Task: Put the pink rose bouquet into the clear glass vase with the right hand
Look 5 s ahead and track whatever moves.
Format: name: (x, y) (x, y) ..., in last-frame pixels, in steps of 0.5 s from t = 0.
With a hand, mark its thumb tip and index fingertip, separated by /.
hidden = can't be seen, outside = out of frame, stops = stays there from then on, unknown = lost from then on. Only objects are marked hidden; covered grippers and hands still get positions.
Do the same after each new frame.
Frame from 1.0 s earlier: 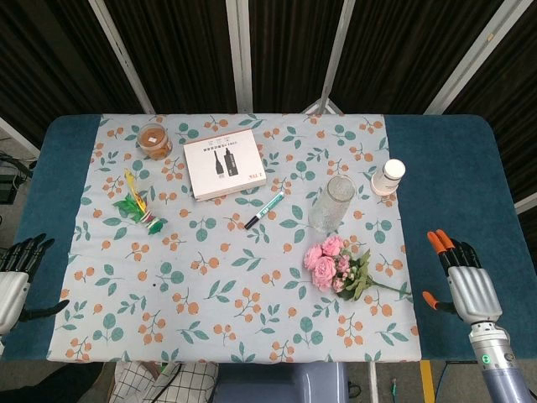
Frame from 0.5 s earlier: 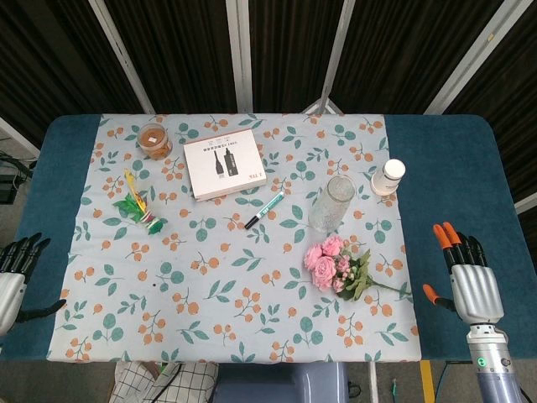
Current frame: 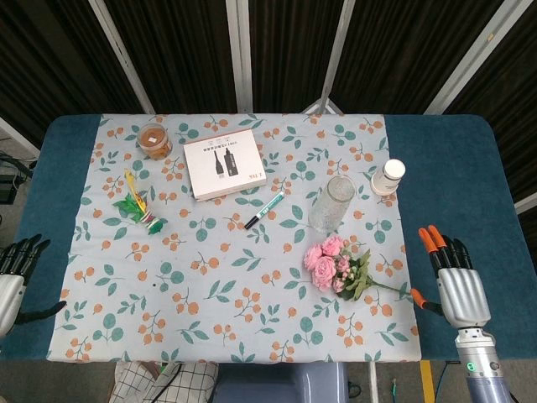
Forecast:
pink rose bouquet: (342, 269) (342, 269) (342, 271) (340, 278) (345, 275) (383, 213) (419, 139) (386, 115) (370, 134) (362, 152) (358, 158)
right robot hand: (412, 290)/(420, 229) (366, 308)/(369, 249) (346, 304)/(349, 253) (340, 296)/(342, 265) (347, 286)/(348, 261) (391, 227)/(394, 204) (415, 160)/(429, 137) (381, 139)/(396, 113) (364, 155)/(379, 132) (353, 169)/(372, 143) (340, 171)/(370, 135)

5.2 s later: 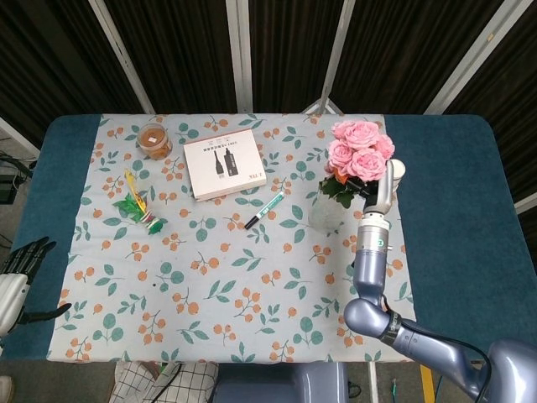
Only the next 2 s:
pink rose bouquet: (357, 160) (359, 169) (362, 178) stops
right robot hand: (336, 171)/(369, 132) (333, 184)/(379, 135) (337, 205)/(382, 161) (350, 222)/(387, 176) (375, 239)/(403, 186)

